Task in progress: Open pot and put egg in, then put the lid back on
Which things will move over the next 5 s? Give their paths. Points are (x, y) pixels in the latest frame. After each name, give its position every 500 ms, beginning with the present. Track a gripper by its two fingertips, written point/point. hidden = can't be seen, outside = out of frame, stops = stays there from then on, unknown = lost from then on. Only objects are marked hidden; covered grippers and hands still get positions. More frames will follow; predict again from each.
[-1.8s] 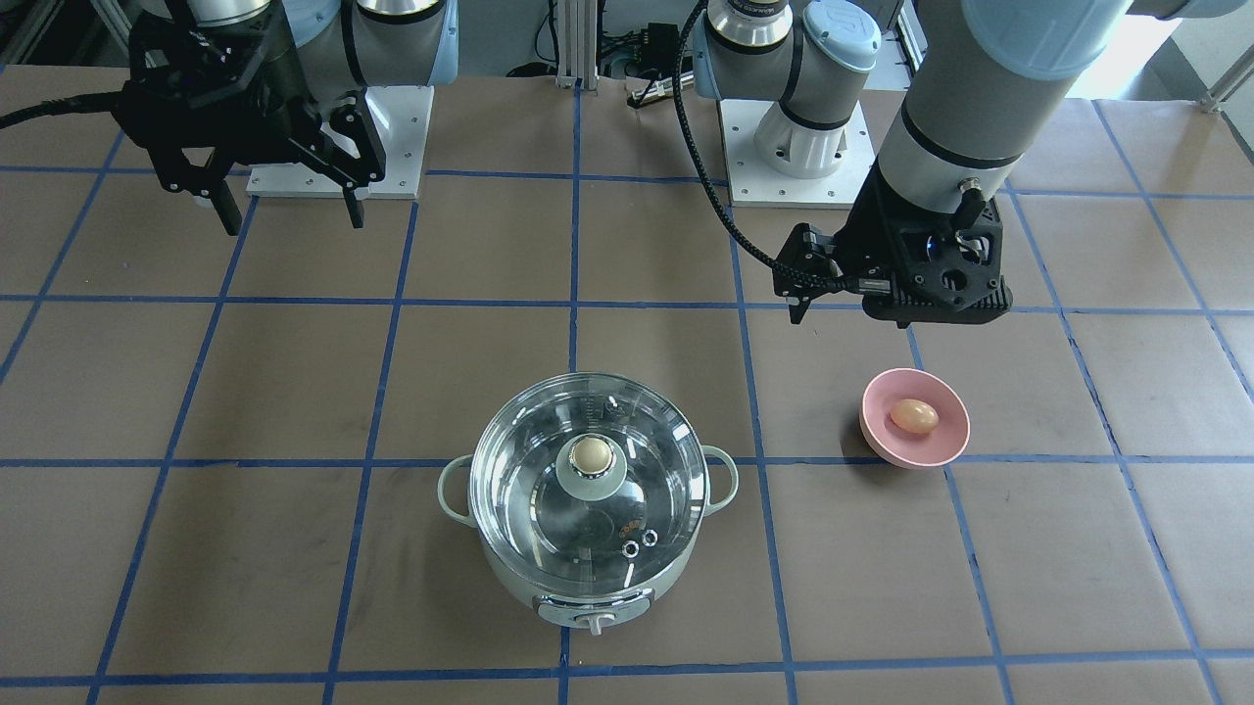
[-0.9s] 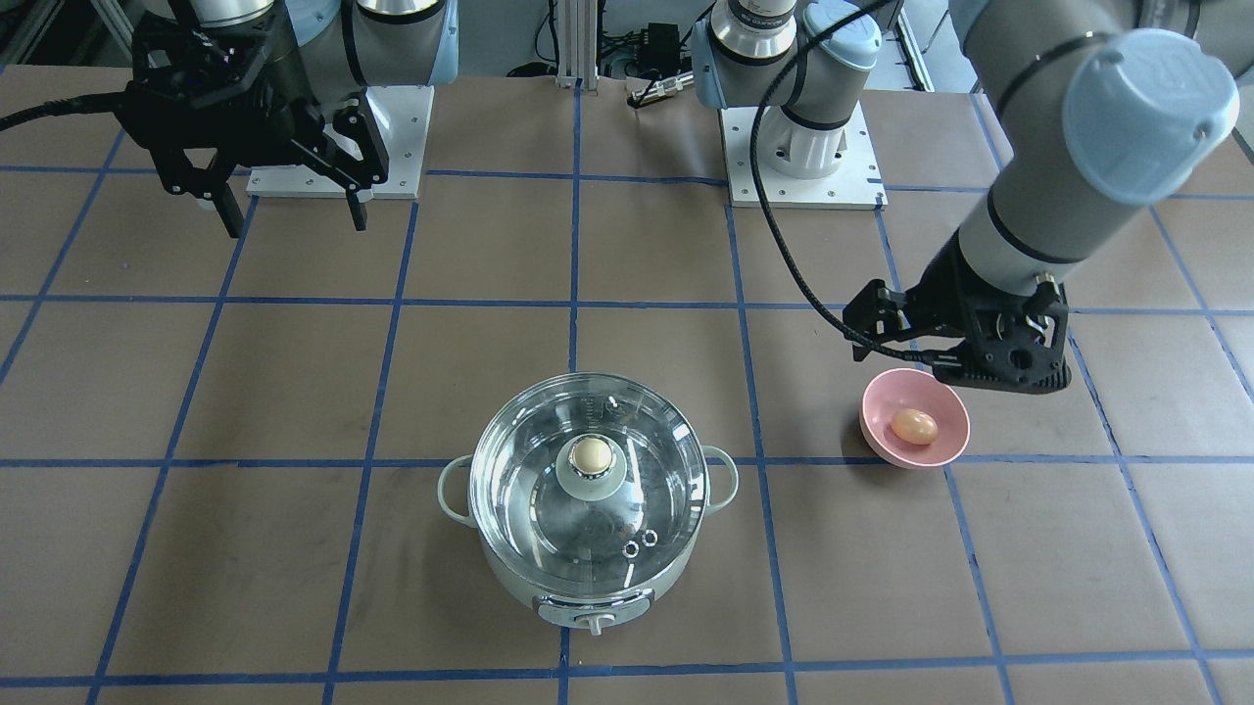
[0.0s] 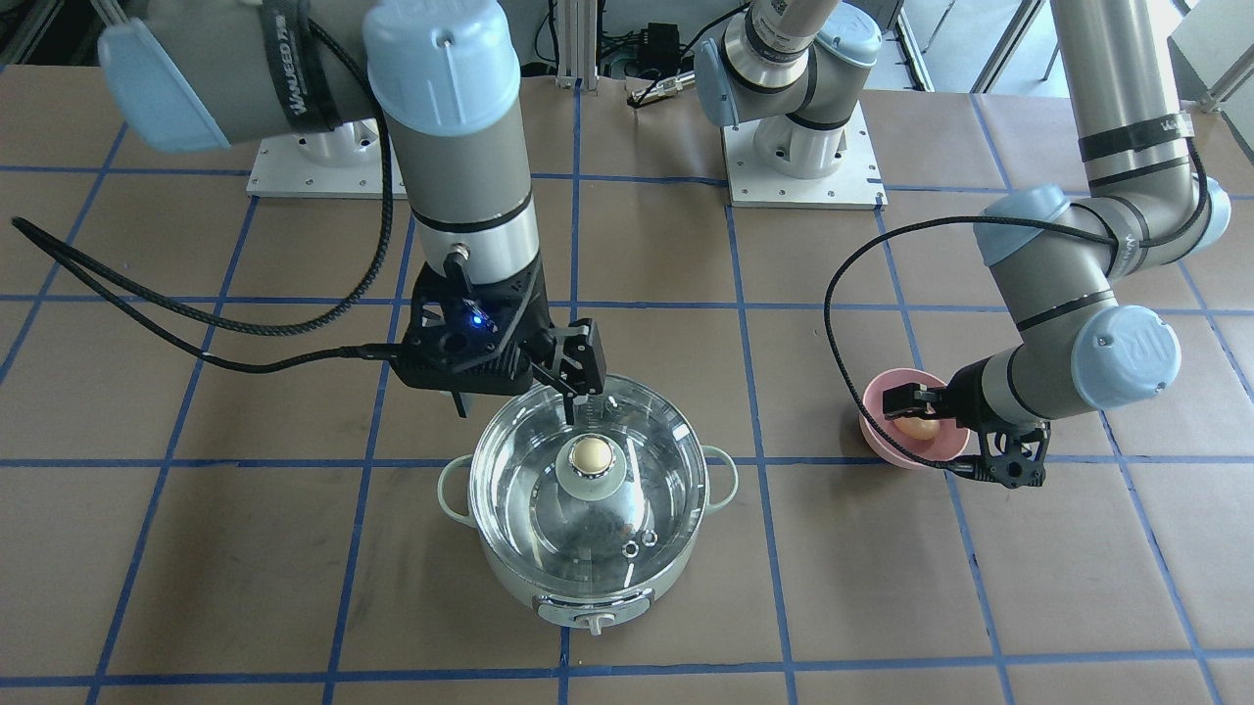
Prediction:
glass pot lid: (590, 482) (590, 482) (589, 484) (588, 488) (514, 478) (415, 463) (316, 448) (255, 442) (194, 435) (128, 430) (119, 429)
brown egg: (913, 425) (913, 425) (914, 427) (915, 430) (916, 431) (916, 431) (917, 431) (887, 427) (856, 423) (729, 456) hidden
robot's left gripper: (958, 420)/(892, 413) (941, 413)/(879, 407) (938, 414)/(878, 410) (932, 417)/(876, 414) (921, 419)/(880, 416) (917, 420)/(885, 417) (926, 420)/(893, 417) (935, 412)/(898, 408) (833, 426)/(790, 418) (668, 487)/(624, 474) (595, 521)/(555, 504)
robot's right gripper: (561, 416)/(463, 407) (627, 467)/(541, 452) (629, 475)/(554, 463) (613, 472)/(566, 466) (563, 460)/(512, 455) (421, 450)/(365, 449) (334, 430)/(276, 431) (258, 421)/(199, 422) (181, 413)/(120, 413) (127, 406)/(63, 406) (123, 405)/(60, 405)

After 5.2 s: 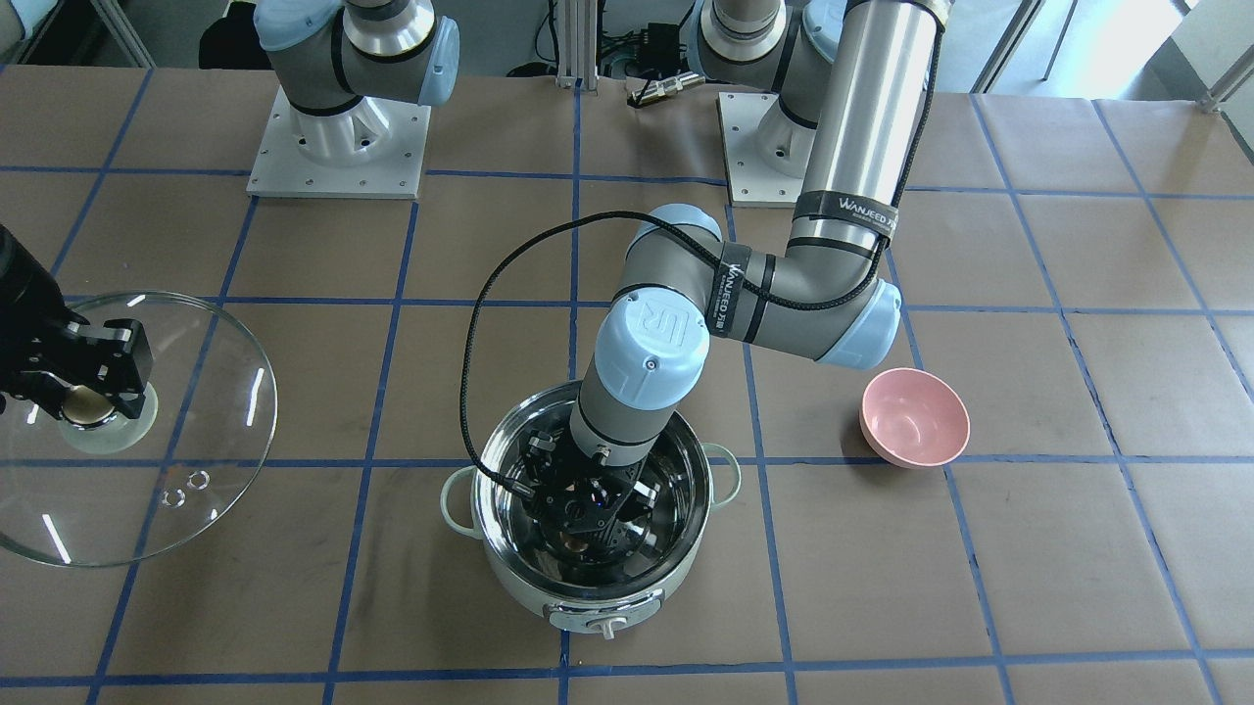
glass pot lid: (114, 429) (133, 430) (152, 431) (248, 442) (369, 457) (455, 472) (529, 488) (575, 494) (594, 492) stops
brown egg: hidden hidden (576, 521) (559, 523) (537, 526) stops
robot's left gripper: (594, 518)/(556, 502) (601, 518)/(564, 501) (623, 487)/(555, 459) (682, 354)/(596, 325) (832, 260)/(738, 247) (891, 269)/(796, 267) stops
robot's right gripper: (125, 406)/(62, 406) (131, 406)/(68, 407) (151, 405)/(88, 405) (236, 413)/(175, 410) (372, 432)/(314, 427) (509, 451)/(458, 440) (576, 482)/(530, 466) (596, 489)/(553, 469) (608, 484)/(567, 463) (610, 473)/(570, 453) (611, 470)/(569, 451)

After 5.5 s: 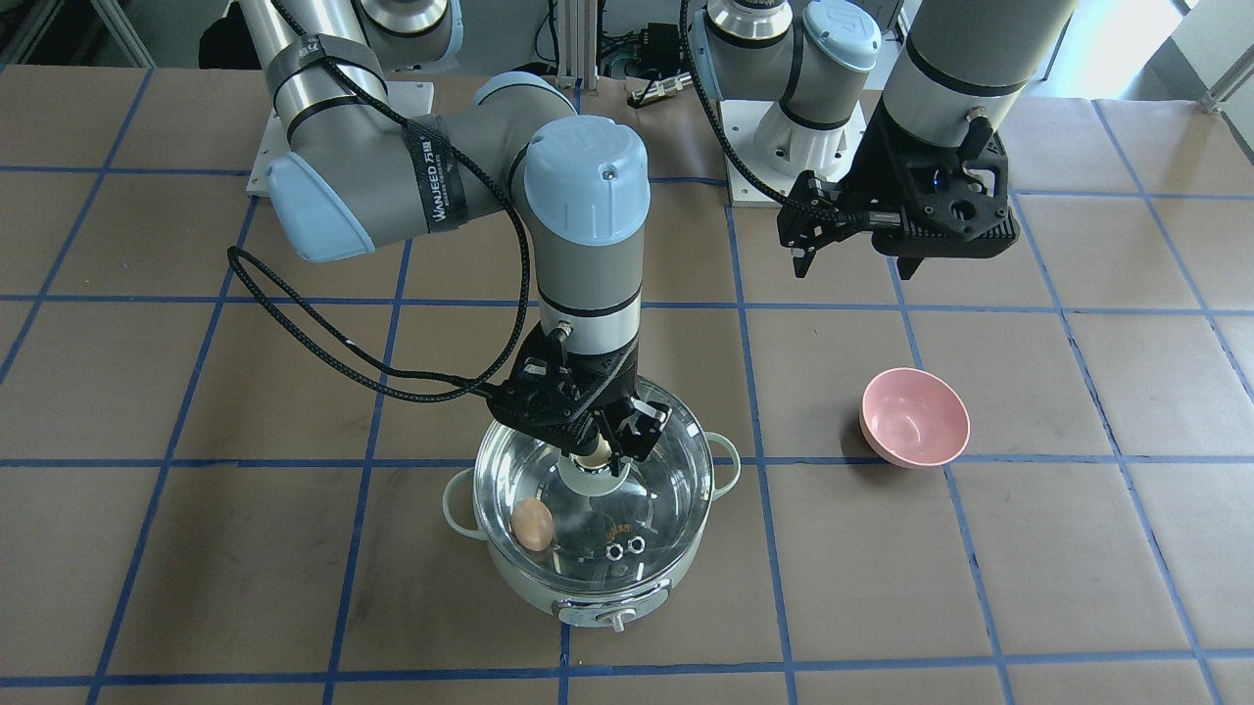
robot's right gripper: (612, 472)/(569, 454) (625, 474)/(555, 446) (556, 458)/(466, 435) (411, 379)/(308, 368) (356, 314)/(251, 302) (286, 310)/(181, 293) (276, 316)/(172, 300) (274, 275)/(169, 259) (296, 223)/(187, 211) (307, 227)/(198, 216) (306, 226)/(197, 215)

